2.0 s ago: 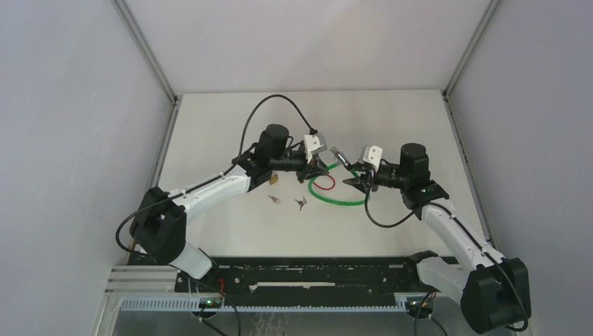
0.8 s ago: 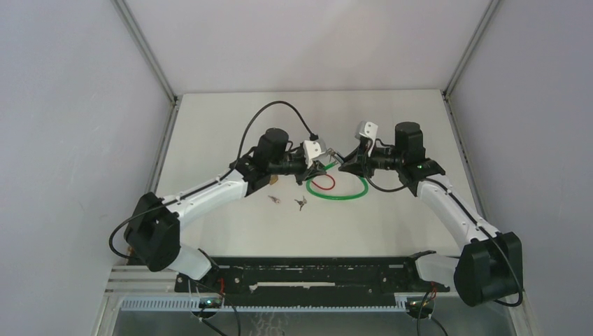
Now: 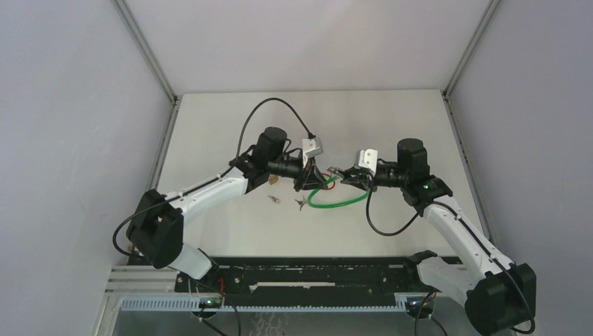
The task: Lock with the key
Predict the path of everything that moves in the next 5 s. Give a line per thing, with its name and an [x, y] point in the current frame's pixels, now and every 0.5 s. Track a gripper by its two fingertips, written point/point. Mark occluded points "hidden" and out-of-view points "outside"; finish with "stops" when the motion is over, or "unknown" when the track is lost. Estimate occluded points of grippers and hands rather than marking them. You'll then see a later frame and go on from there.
left gripper: [328, 185]/[326, 187] [327, 184]/[325, 187] [321, 177]/[320, 189] [323, 172]/[322, 181] [328, 170]/[326, 173] [330, 170]/[328, 173] [332, 169]/[330, 173] [333, 169]/[331, 172] [334, 169]/[331, 172] [334, 170]/[332, 172] [325, 165]/[323, 178]

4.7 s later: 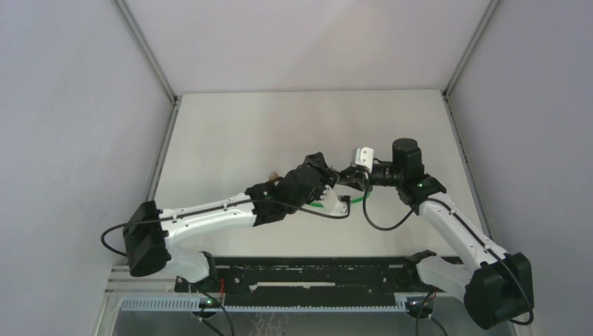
left gripper: [335, 170]/[332, 172] [316, 160]/[315, 183] [313, 156]/[317, 190] [326, 187]/[324, 190] [326, 185]/[324, 189] [324, 176]/[323, 188] [326, 171]/[324, 183] [328, 166]/[325, 178] [330, 168]/[326, 174] stops

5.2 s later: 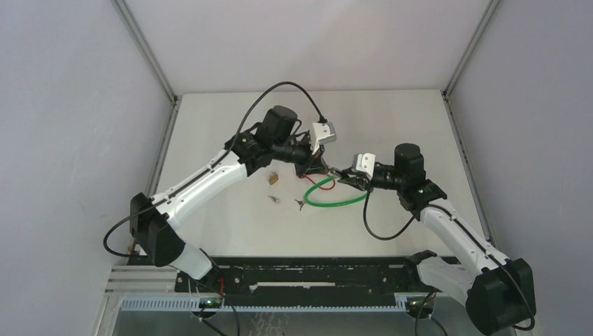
green cable lock: [337, 188] [351, 188] [366, 187] [367, 184] [364, 159] [367, 163] [369, 166] stops
silver keys on a ring: [329, 169] [324, 158] [319, 146] [319, 141] [319, 147] [321, 151] [322, 158] [322, 162] [326, 166] [333, 174] [339, 182]
left gripper: [330, 169]/[328, 172] [324, 157]/[322, 160] [318, 146]/[316, 149] [318, 141]/[316, 145] [318, 147]/[316, 150] [320, 151]/[318, 154] [322, 158]/[320, 161] [322, 161]/[321, 165] [326, 165]/[324, 169] [333, 172]/[330, 175] [339, 180]/[336, 184]
right gripper: [340, 173]/[338, 180] [355, 169]/[352, 177] [369, 166]/[365, 173] [372, 154]/[368, 162] [373, 126]/[368, 133] [377, 132]/[374, 139] [383, 136]/[379, 143] [386, 142]/[390, 145] [393, 138]/[408, 136] [401, 134]/[418, 134] [405, 138]/[423, 141]

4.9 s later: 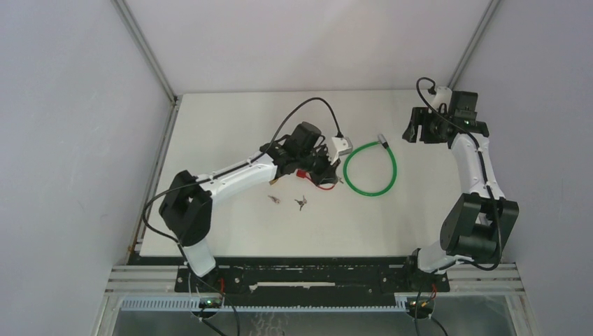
silver keys on a ring: [338, 180] [347, 194] [355, 200] stops
left gripper: [338, 178]/[335, 182] [347, 191]/[344, 195] [359, 194]/[351, 200] [355, 177]/[341, 188] [330, 146]/[317, 159] [295, 124]/[284, 147] [251, 110]/[247, 138] [228, 119]/[228, 148] [219, 128]/[221, 155] [217, 135]/[221, 159] [216, 138]/[220, 162]
right gripper: [405, 138]/[423, 141] [404, 138]/[423, 141] [403, 140]/[422, 143] [402, 141]/[421, 144] [403, 142]/[422, 143] [410, 142]/[429, 144] [416, 139]/[436, 143] [397, 145]/[417, 147] [398, 153]/[418, 155] [403, 160]/[422, 161] [402, 162]/[421, 163]

